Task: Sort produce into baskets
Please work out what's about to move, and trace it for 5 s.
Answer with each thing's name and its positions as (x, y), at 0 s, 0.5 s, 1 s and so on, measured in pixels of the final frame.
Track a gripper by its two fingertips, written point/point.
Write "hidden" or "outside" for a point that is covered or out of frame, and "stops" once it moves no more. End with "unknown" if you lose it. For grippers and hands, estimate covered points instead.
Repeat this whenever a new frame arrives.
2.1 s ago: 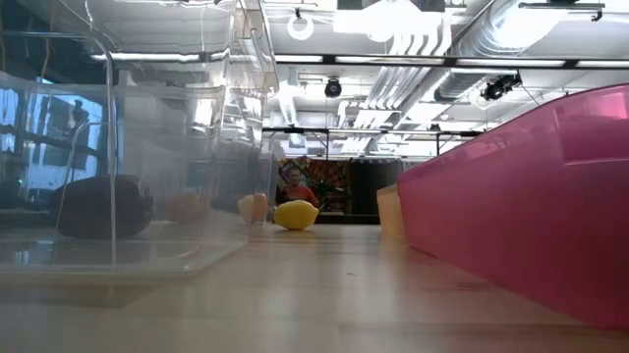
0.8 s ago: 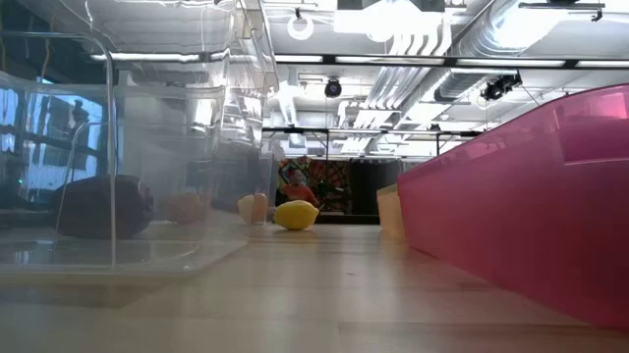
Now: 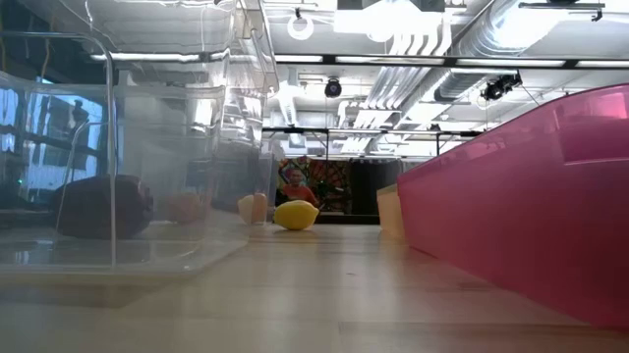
dark red fruit: hidden (472, 2) hidden hidden (157, 159) (14, 194) (43, 194) stops
robot's left gripper: outside outside outside outside outside (182, 15)/outside (130, 132)/(149, 113) (97, 172)/(123, 165) (111, 194)/(120, 193) (121, 204)/(126, 213) (124, 205)/(132, 213)
robot's right gripper: outside outside/(443, 20) outside outside outside/(198, 4) outside outside outside stops

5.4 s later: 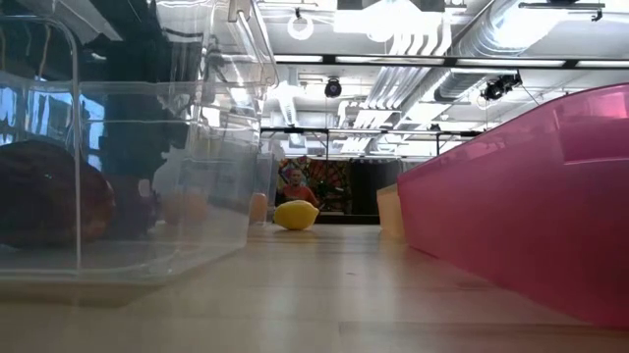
dark red fruit: (45, 194) (45, 194) (45, 194) (45, 194) (45, 194) (45, 194) (45, 194) (26, 194) (14, 194) stops
long purple eggplant: hidden hidden hidden (67, 12) (78, 1) (122, 1) (151, 7) (132, 120) (113, 195) (104, 197) (102, 198)
robot's left gripper: (127, 206)/(135, 213) (136, 137)/(151, 124) (157, 3)/outside (80, 30)/outside outside (153, 5)/outside (181, 11)/outside (163, 50)/outside (74, 5)/outside (142, 55)/(156, 0) (104, 140)/(137, 115)
robot's right gripper: outside outside outside outside stops

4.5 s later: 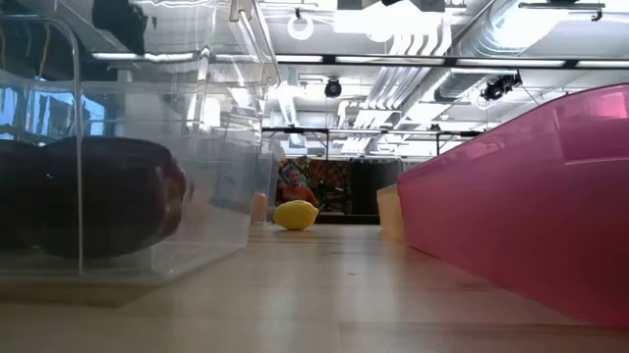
long purple eggplant: (104, 197) (102, 198) (102, 198) (100, 198) (94, 198) (86, 198) (83, 198) (83, 198) (76, 197) (70, 196) (69, 196)
clear plastic bin: (116, 135) (116, 135) (116, 135) (116, 135) (113, 135) (109, 135) (107, 135) (107, 135) (104, 136) stops
robot's left gripper: (142, 55)/(156, 0) (104, 140)/(137, 115) (86, 175)/(126, 160) (81, 192)/(122, 179) (68, 190)/(94, 181) (58, 188)/(77, 176) (80, 193)/(93, 190) (112, 169)/(134, 158) (60, 158)/(73, 142) (31, 179)/(40, 172) (57, 192)/(71, 191)
robot's right gripper: outside/(387, 2) outside/(387, 2) outside/(387, 2) outside/(389, 4) outside/(391, 6) outside/(396, 11) stops

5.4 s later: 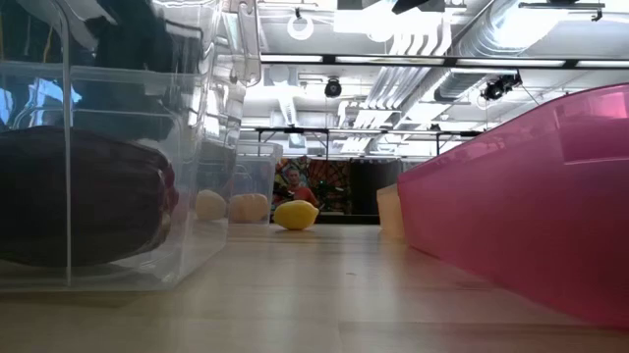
long purple eggplant: (69, 196) (69, 196) (69, 196) (69, 196) (69, 196) (69, 196) (69, 196) (69, 196) (55, 196) (2, 194) (0, 195)
plump purple eggplant: hidden hidden hidden hidden hidden (123, 83) hidden (34, 0) (54, 95) (103, 194) (103, 194)
robot's left gripper: (75, 184)/(97, 182) (44, 183)/(85, 176) (27, 201)/(63, 201) (18, 210)/(58, 212) (9, 217)/(37, 221) (145, 96)/(171, 84) outside outside (65, 29)/outside outside outside
robot's right gripper: outside/(397, 11) outside/(397, 11) outside/(399, 13) outside/(399, 13) outside/(399, 13) outside/(399, 13) outside/(402, 15) outside/(401, 16) outside/(401, 16) outside outside/(437, 3)

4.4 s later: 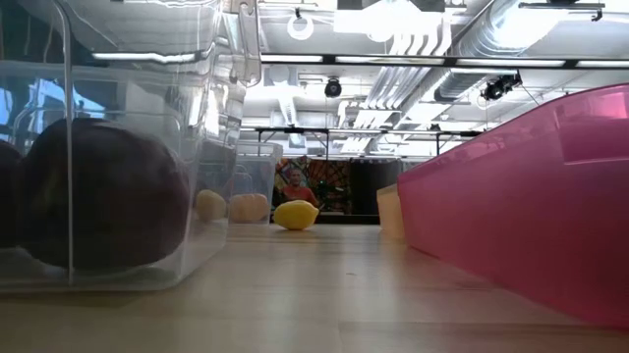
yellow lemon: (296, 215) (296, 215) (296, 215) (296, 215) (294, 215) (292, 215) (290, 215) (297, 215) (335, 153) (436, 127) hidden
robot's left gripper: outside outside outside outside (197, 22)/outside (206, 34)/outside (211, 34)/(227, 4) (212, 33)/(226, 5) (210, 35)/(228, 3) (211, 39)/(233, 10) (210, 41)/(235, 9)
robot's right gripper: outside outside outside/(427, 18) (307, 52)/(342, 81) (282, 166)/(319, 184) (274, 196)/(308, 209) (273, 200)/(307, 210) (279, 213)/(310, 220) (325, 156)/(343, 158) (422, 133)/(444, 138) (428, 148)/(451, 162)

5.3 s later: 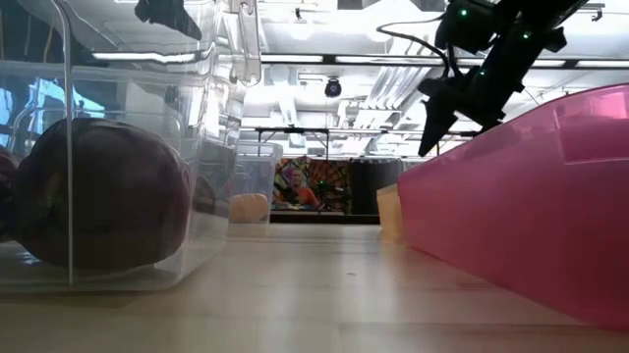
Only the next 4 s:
robot's left gripper: (210, 41)/(235, 10) (213, 45)/(234, 16) (212, 49)/(236, 19) (212, 49)/(236, 19) (211, 50)/(235, 19) (204, 54)/(227, 27) (203, 55)/(226, 29) stops
robot's right gripper: (422, 155)/(456, 172) (419, 136)/(454, 149) (418, 184)/(450, 190) (429, 213)/(460, 216) (440, 213)/(451, 214) (421, 131)/(429, 135) (483, 174)/(495, 178) (457, 165)/(484, 177) (449, 134)/(480, 132)

